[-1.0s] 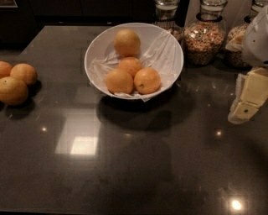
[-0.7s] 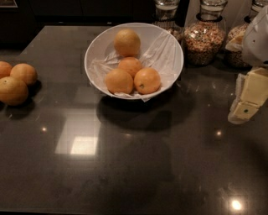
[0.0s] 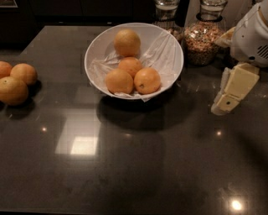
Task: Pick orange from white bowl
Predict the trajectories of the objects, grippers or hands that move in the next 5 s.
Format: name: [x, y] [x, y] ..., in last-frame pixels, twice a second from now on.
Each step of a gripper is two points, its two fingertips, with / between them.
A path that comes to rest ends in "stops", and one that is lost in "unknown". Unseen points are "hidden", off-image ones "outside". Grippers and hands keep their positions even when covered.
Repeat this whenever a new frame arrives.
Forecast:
robot gripper: [216, 112]/[215, 42] [190, 97]/[194, 35] [173, 89]/[175, 32] [161, 87]/[168, 30] [149, 84]/[161, 29] [135, 78]/[153, 28] [123, 71]/[145, 27] [120, 65]/[142, 26] [119, 63]/[141, 26] [117, 60]/[140, 27] [115, 58]/[139, 27]

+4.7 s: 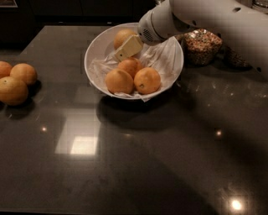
orange: [127, 42] [127, 42] [127, 42] [127, 42] [127, 42] [127, 42] [127, 42] [127, 42] [128, 42] [133, 34] [139, 27]
robot gripper: [116, 59]/[139, 27] [114, 57]/[138, 27] [114, 57]/[138, 28] [115, 58]/[137, 30] [115, 59]/[137, 31] [116, 58]/[136, 33] [118, 56]/[135, 34] [119, 55]/[134, 34] [120, 55]/[136, 33] [125, 49]/[142, 23] [132, 43]/[147, 15]

